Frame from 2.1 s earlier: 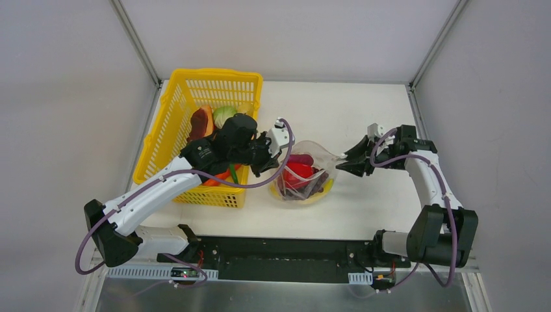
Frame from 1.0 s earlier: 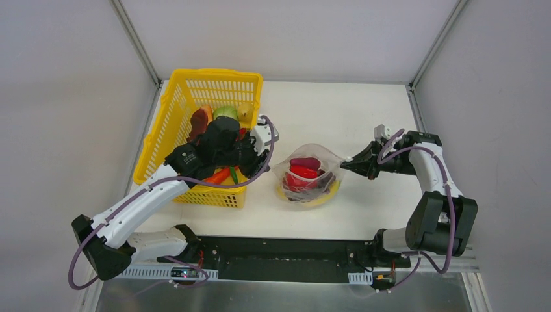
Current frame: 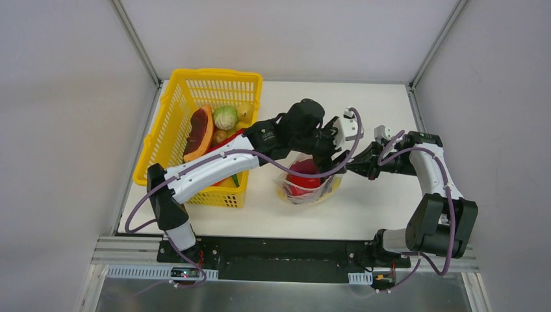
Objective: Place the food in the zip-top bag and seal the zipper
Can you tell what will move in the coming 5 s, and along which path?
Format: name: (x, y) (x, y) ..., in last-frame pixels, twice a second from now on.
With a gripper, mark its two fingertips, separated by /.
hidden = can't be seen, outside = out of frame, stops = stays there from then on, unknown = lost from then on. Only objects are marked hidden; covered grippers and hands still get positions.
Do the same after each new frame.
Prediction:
robot's left gripper: (343, 151)/(348, 171) (353, 150)/(355, 166) (353, 159)/(353, 161) (351, 161)/(352, 165) (351, 163)/(351, 165) (352, 163)/(352, 167) (352, 164)/(352, 165) (348, 165)/(348, 166) (341, 165)/(341, 166) (331, 165)/(331, 166) (311, 166)/(311, 168)

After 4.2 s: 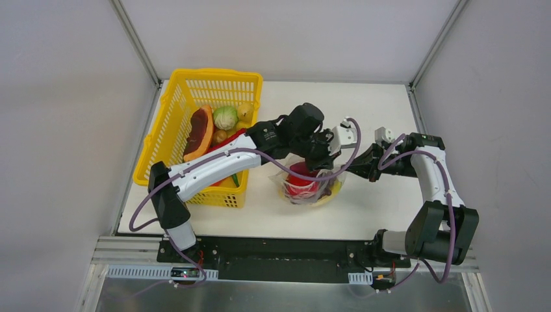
clear polka-dot zip-top bag of toy food: (309, 179) (309, 181) (309, 183) (308, 184) (311, 185) (312, 185) (315, 183) (339, 162) (341, 160) (355, 182) (366, 192)
robot's left gripper: (334, 165)/(334, 166) (319, 167)/(319, 168) (306, 167)/(306, 169) (291, 169)/(291, 170) (282, 173)/(282, 174) (269, 177)/(269, 178) (268, 162)/(276, 180) (270, 146)/(284, 171) (272, 146)/(286, 170) stops
robot's right gripper: (342, 166)/(342, 166) (343, 165)/(343, 165) (343, 164)/(343, 164) (344, 164)/(344, 164) (345, 163)/(345, 163) (347, 163)/(347, 163) (348, 161)/(348, 161) (357, 134)/(357, 134) (345, 151)/(345, 148) (342, 170)/(343, 144) (344, 160)/(341, 141)

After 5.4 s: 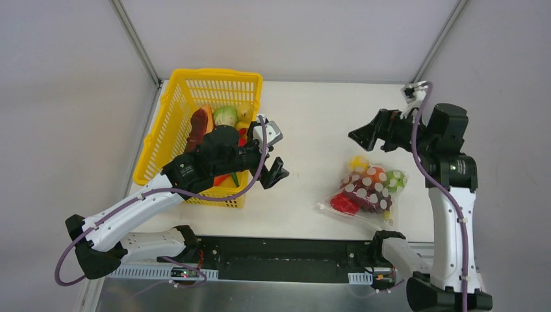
clear polka-dot zip-top bag of toy food: (366, 190) (365, 191) (357, 192) (337, 206) (337, 207) (337, 208) (335, 207) (328, 201) (322, 189) (316, 180) (316, 179)
robot's left gripper: (275, 148)/(289, 172) (273, 146)/(288, 171) (270, 147)/(285, 170) (262, 145)/(279, 168) (267, 149)/(285, 170) (307, 186)/(326, 200) (313, 209)/(328, 219) (300, 194)/(316, 202) (284, 176)/(301, 184) (278, 152)/(301, 164) (206, 131)/(236, 139)
robot's right gripper: (351, 133)/(370, 130) (391, 151)/(409, 171) (385, 155)/(393, 178) (352, 159)/(361, 178) (378, 161)/(389, 183) (358, 180)/(368, 202) (346, 183)/(356, 203) (338, 180)/(346, 199) (325, 163)/(337, 181) (345, 142)/(360, 156) (363, 132)/(381, 143)

